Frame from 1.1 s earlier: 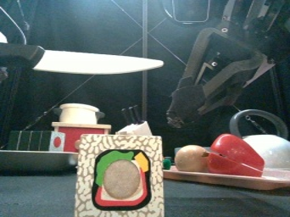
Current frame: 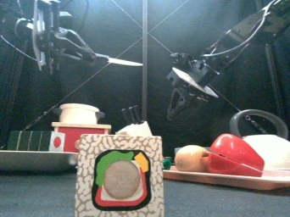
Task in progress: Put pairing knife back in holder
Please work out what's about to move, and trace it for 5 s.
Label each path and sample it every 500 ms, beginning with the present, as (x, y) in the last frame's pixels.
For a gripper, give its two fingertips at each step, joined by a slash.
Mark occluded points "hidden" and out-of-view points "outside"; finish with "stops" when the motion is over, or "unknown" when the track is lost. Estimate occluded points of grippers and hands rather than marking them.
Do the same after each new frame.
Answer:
white paring knife with black handle: (113, 60) (122, 66) (132, 47) (131, 48) (127, 55) (116, 75) (114, 86) (112, 95) (113, 102) (117, 107) (118, 111)
robot's left gripper: (92, 65)/(93, 55) (104, 69)/(106, 61) (115, 47)/(116, 38) (124, 38)/(125, 28) (111, 54)/(115, 46) (98, 71)/(102, 66) (96, 79)/(100, 74) (93, 84)/(97, 81) (98, 90)/(103, 86) (101, 93)/(106, 90) (102, 98)/(108, 95)
robot's right gripper: (170, 113)/(171, 113) (167, 114)/(168, 114) (164, 110)/(165, 110) (165, 112)/(165, 112) (166, 113)/(166, 114) (165, 114)/(166, 114) (159, 124)/(159, 124) (156, 130)/(157, 130) (149, 133)/(150, 134) (147, 135)/(148, 135) (145, 140)/(146, 141)

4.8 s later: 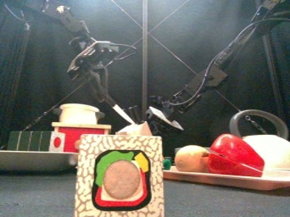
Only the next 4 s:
white paring knife with black handle: (119, 111) (116, 112) (118, 113) (121, 116) (124, 118) (128, 120) (133, 125) (134, 128) (134, 128)
robot's left gripper: (102, 97)/(107, 94) (101, 99)/(106, 96) (102, 100)/(108, 97) (105, 102)/(110, 99) (109, 105)/(115, 103) (114, 106)/(120, 104) (118, 112)/(129, 110) (120, 112)/(134, 109) (118, 104)/(131, 100)

